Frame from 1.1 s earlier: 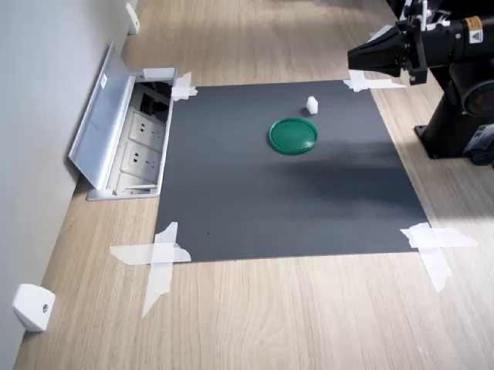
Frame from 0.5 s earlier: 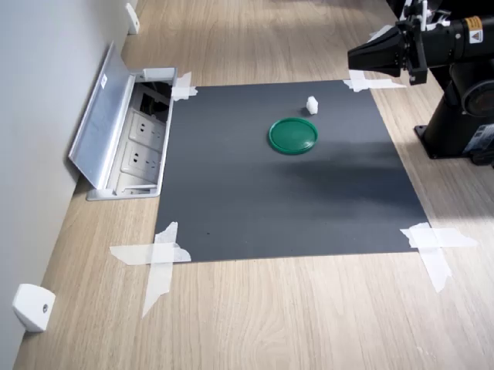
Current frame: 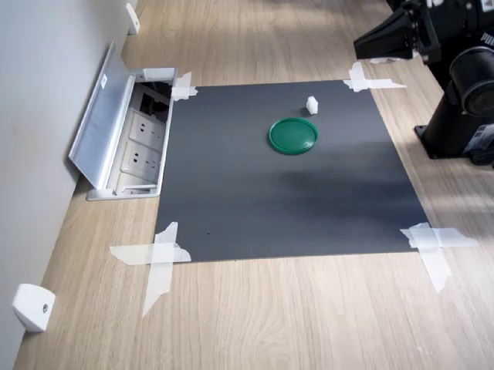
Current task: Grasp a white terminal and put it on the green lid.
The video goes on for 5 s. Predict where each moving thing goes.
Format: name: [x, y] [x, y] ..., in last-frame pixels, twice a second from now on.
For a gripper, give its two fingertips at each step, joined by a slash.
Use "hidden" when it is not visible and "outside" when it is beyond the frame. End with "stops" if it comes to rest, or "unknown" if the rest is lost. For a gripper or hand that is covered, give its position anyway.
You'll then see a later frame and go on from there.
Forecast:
white terminal: [312, 106] [312, 106] [312, 106] [312, 106] [312, 106] [312, 106] [312, 106] [312, 106] [309, 104] [304, 102] [300, 100]
black robot gripper: [354, 45]/[357, 53] [331, 36]/[335, 43] [314, 50]/[322, 61] [311, 55]/[327, 71] [310, 54]/[328, 74] [305, 68]/[324, 87] [305, 86]/[322, 104] [302, 95]/[319, 113] [298, 98]/[314, 114] [294, 99]/[310, 113] [290, 100]/[305, 112]

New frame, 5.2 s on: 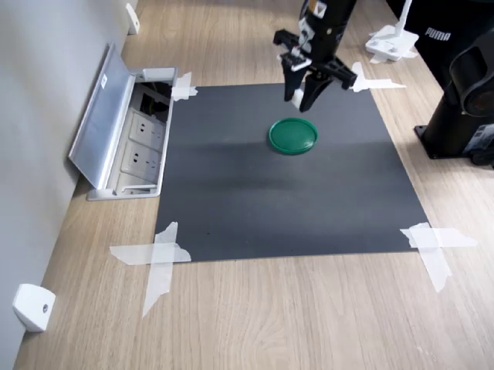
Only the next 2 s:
white terminal: [298, 99] [295, 115] [293, 126] stops
black robot gripper: [288, 100]/[303, 111] [285, 117]/[300, 126] [277, 110]/[296, 124] [268, 85]/[293, 106] outside

